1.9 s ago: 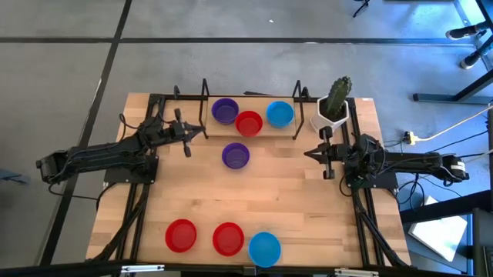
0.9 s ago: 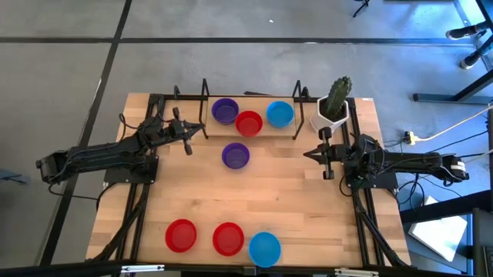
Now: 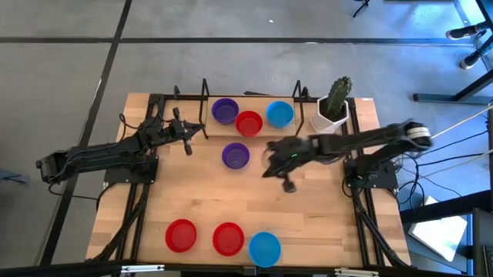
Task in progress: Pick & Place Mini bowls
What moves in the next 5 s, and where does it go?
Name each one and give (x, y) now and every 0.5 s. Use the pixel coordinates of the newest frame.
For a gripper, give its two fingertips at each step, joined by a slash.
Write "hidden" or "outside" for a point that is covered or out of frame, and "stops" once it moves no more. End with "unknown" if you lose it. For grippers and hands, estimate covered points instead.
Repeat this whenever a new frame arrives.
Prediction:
red mini bowl: (228, 239) (228, 239) (228, 239) (228, 239) (228, 239) (229, 239) (233, 236) (236, 225) (236, 209) (242, 189) (264, 169)
robot's right gripper: (262, 177)/(262, 176) (241, 215)/(237, 210) (235, 224)/(226, 213) (231, 234)/(222, 223) (230, 229)/(222, 218) (230, 228)/(222, 218) (228, 225)/(224, 220) (222, 211)/(222, 211) (222, 197)/(222, 197) (233, 173)/(233, 173) (259, 147)/(259, 147)

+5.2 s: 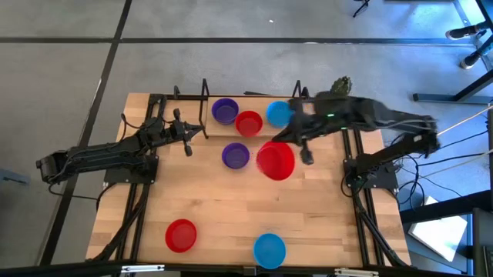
red mini bowl: (276, 160) (308, 151) (325, 151) (321, 154) (298, 142) (264, 123) (251, 116) (251, 117) (251, 119) stops
robot's right gripper: (273, 138)/(273, 138) (316, 123)/(316, 123) (328, 136)/(328, 136) (324, 138)/(324, 137) (300, 134)/(300, 134) (261, 99)/(261, 99) (252, 100)/(252, 99) (252, 99)/(252, 99) (252, 102)/(252, 101) (252, 105)/(254, 102) (241, 97)/(241, 93)

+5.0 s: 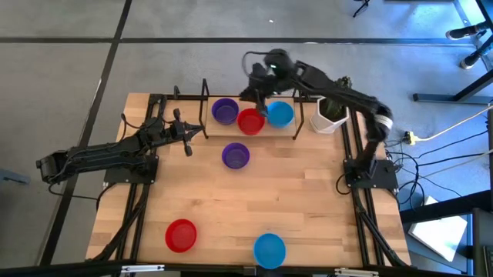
robot's left gripper: (205, 127)/(205, 127) (205, 127)/(205, 127) (205, 127)/(205, 127) (205, 127)/(205, 127) (205, 127)/(205, 127) (205, 127)/(205, 127) (205, 127)/(205, 127) (205, 127)/(205, 127) (205, 127)/(205, 127) (205, 127)/(205, 127) (204, 144)/(204, 144)
robot's right gripper: (241, 97)/(241, 93) (293, 117)/(293, 116) (327, 143)/(327, 143) (315, 145)/(315, 145) (309, 148)/(309, 147) stops

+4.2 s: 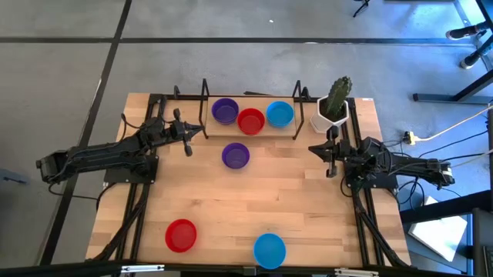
purple mini bowl: (236, 156) (236, 156) (236, 156) (236, 156) (236, 156) (236, 156) (236, 156) (236, 156) (230, 157) (216, 156) (195, 150)
robot's left gripper: (204, 127)/(205, 127) (207, 133)/(207, 133) (199, 142)/(199, 142) (196, 145)/(196, 146) (221, 152)/(221, 153) (236, 154)/(235, 163) (233, 163)/(231, 172) (233, 162)/(231, 171) (228, 169)/(228, 169) (214, 171)/(214, 171) (198, 163)/(198, 164)

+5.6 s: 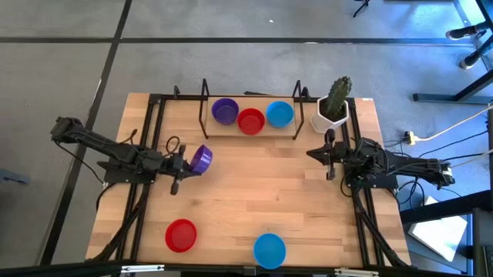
purple mini bowl: (201, 160) (198, 141) (195, 122) (216, 91) (226, 104) (226, 109) (224, 111) stops
robot's left gripper: (201, 173)/(201, 173) (200, 172)/(200, 172) (199, 147)/(199, 147) (222, 106)/(222, 106) (230, 107)/(230, 107) (229, 112)/(229, 112) (229, 118)/(229, 118) (227, 121)/(227, 121) (227, 120)/(228, 124) (227, 114)/(229, 122) (229, 114)/(231, 122)

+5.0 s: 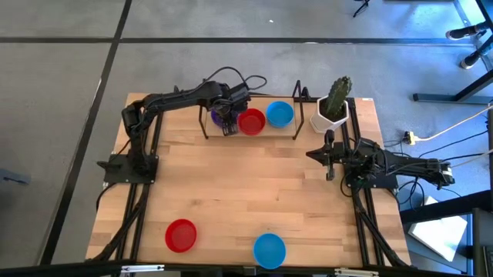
robot's left gripper: (229, 114)/(231, 122) (217, 117)/(217, 119) (203, 145)/(203, 145) (202, 165)/(202, 165) (192, 157)/(192, 157) (194, 160)/(194, 160) (195, 158)/(195, 158) (195, 159)/(195, 159) (199, 163)/(199, 163) (200, 167)/(200, 167) (189, 179)/(189, 179)

